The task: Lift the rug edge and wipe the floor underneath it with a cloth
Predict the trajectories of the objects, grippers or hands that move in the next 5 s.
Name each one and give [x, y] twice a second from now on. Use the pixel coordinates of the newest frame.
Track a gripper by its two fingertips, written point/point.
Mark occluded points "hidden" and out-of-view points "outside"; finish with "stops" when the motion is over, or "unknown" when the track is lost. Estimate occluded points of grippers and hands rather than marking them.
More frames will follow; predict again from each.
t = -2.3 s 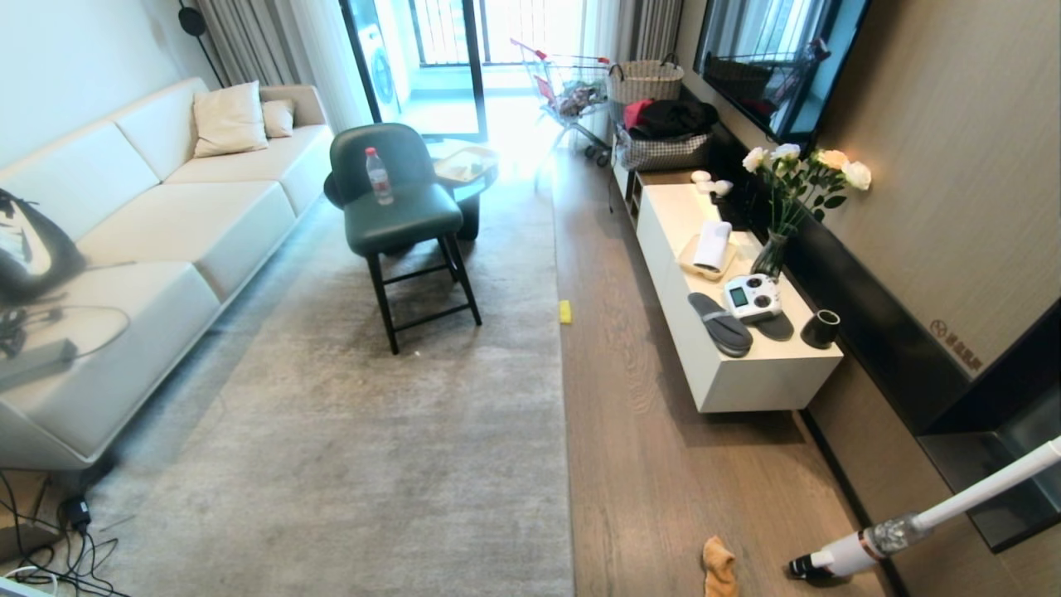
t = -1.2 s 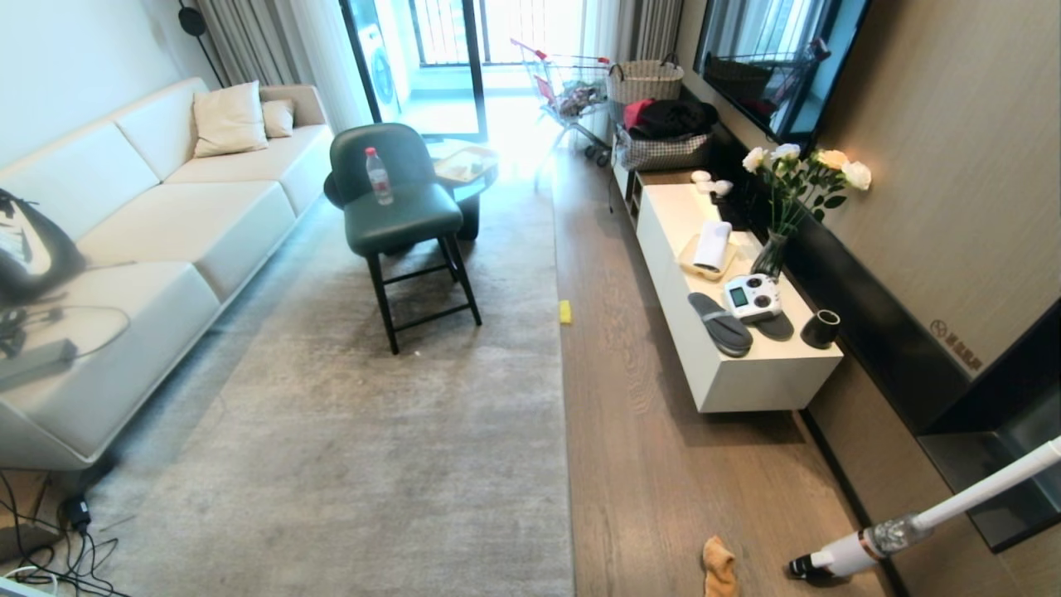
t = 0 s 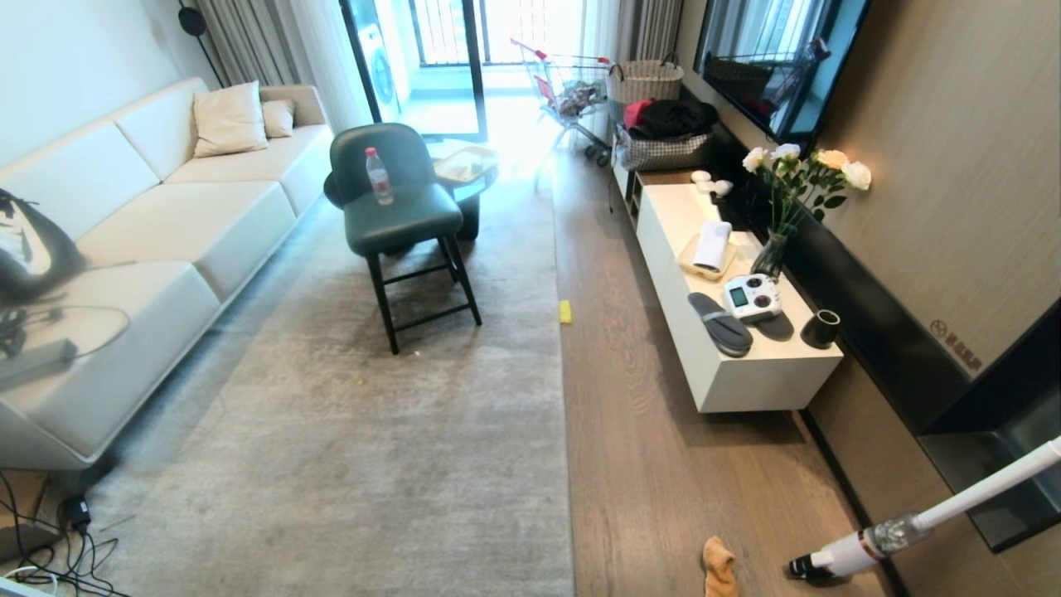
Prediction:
grey rug: [361, 406] [355, 406] [337, 406] [312, 405] stops

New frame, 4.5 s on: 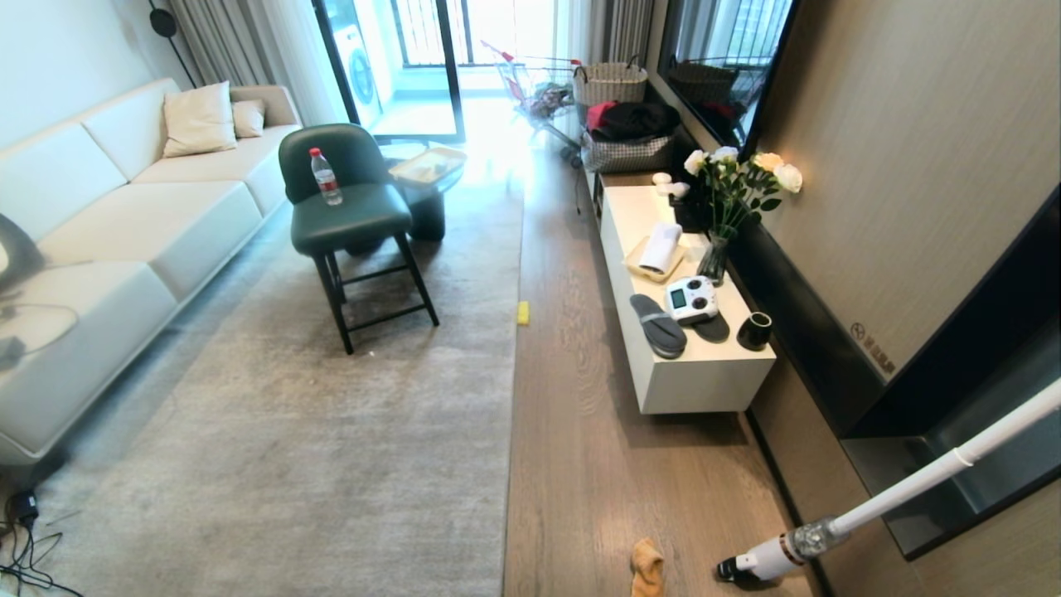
grey rug: [307, 405] [307, 405] [307, 405] [307, 405] [307, 405] [304, 402] [301, 400] [298, 399] [294, 396] [290, 390] [286, 385]

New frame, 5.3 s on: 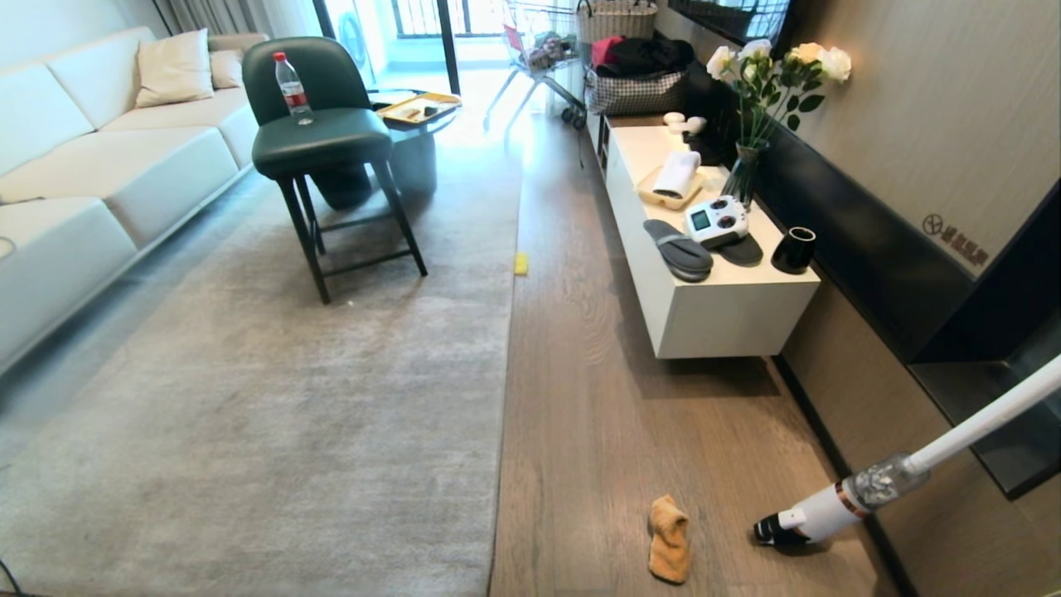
grey rug: [283, 381] [279, 374] [277, 371] [276, 370] [275, 366] [274, 363] [271, 347] [268, 317] [262, 291] [256, 267] [245, 249]

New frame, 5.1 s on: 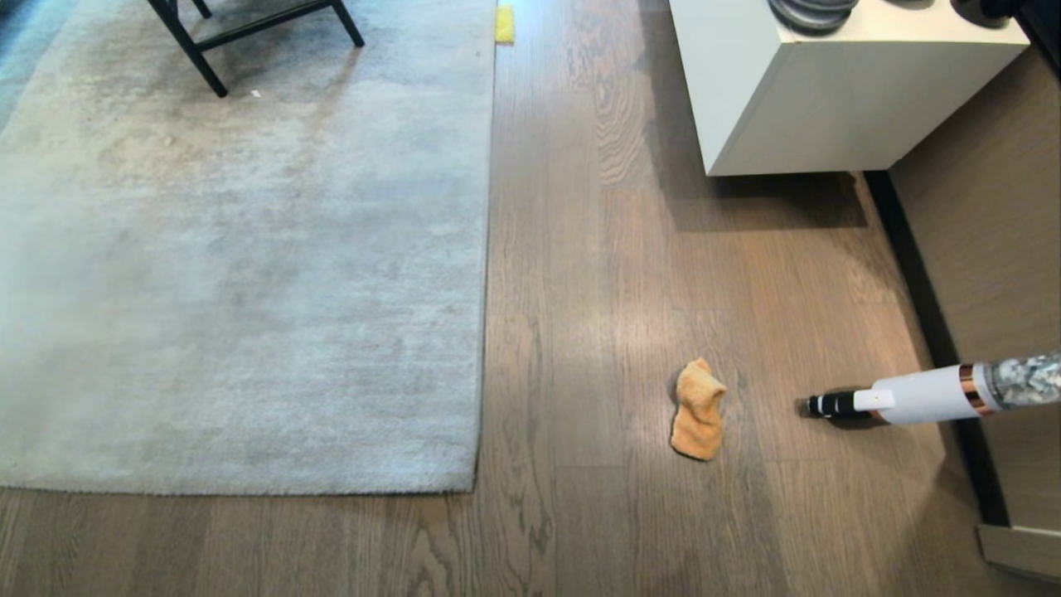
grey rug: [244, 247] [240, 237] [237, 229] [232, 222] [229, 216] [223, 209] stops

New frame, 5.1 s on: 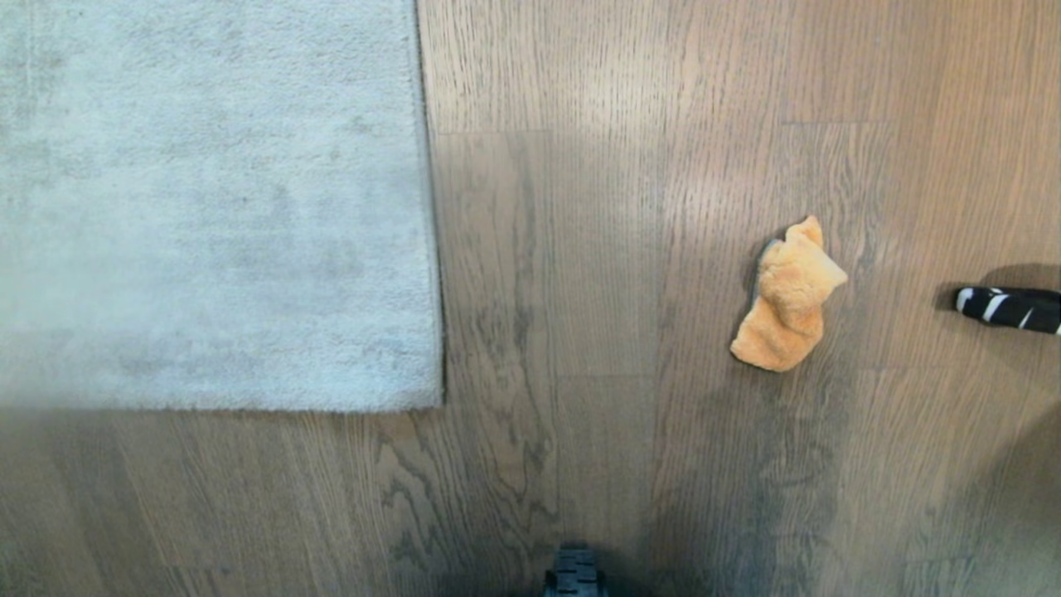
robot's left gripper: outside outside outside outside outside [282, 516]/[284, 518] [334, 466]/[336, 467] [339, 440]/[384, 454] [355, 395]/[422, 409] [363, 380]/[437, 399] [353, 378]/[429, 399]

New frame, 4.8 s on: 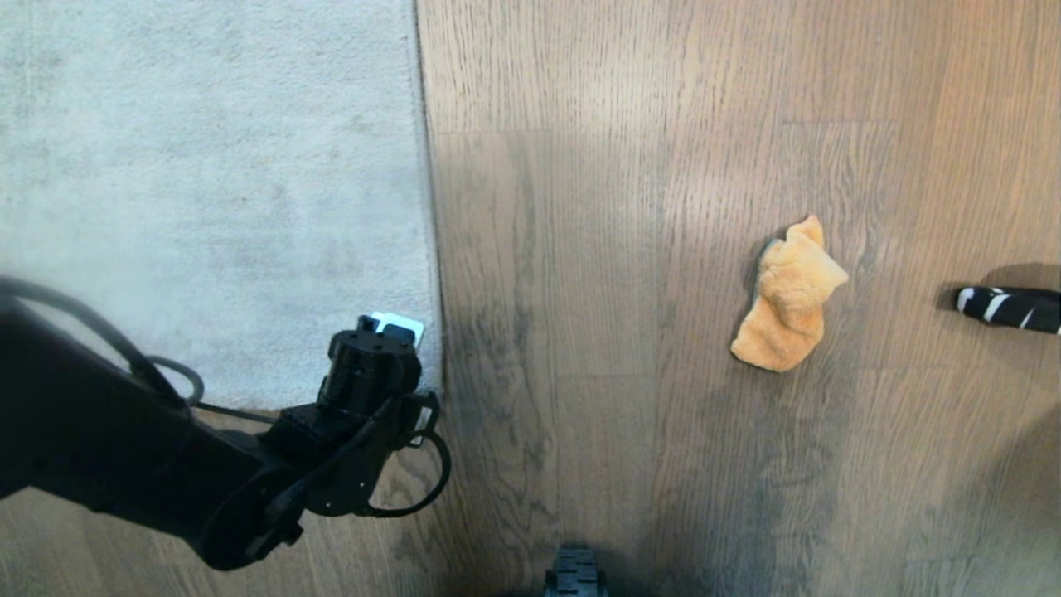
robot's left gripper: [358, 377]/[433, 397] [351, 379]/[429, 400] [366, 366]/[443, 381] [379, 355]/[455, 369] [372, 369]/[448, 385] [350, 382]/[426, 402] [327, 382]/[405, 401] [311, 379]/[389, 398] [302, 365]/[382, 381] [316, 360]/[369, 370] [315, 342]/[355, 348]

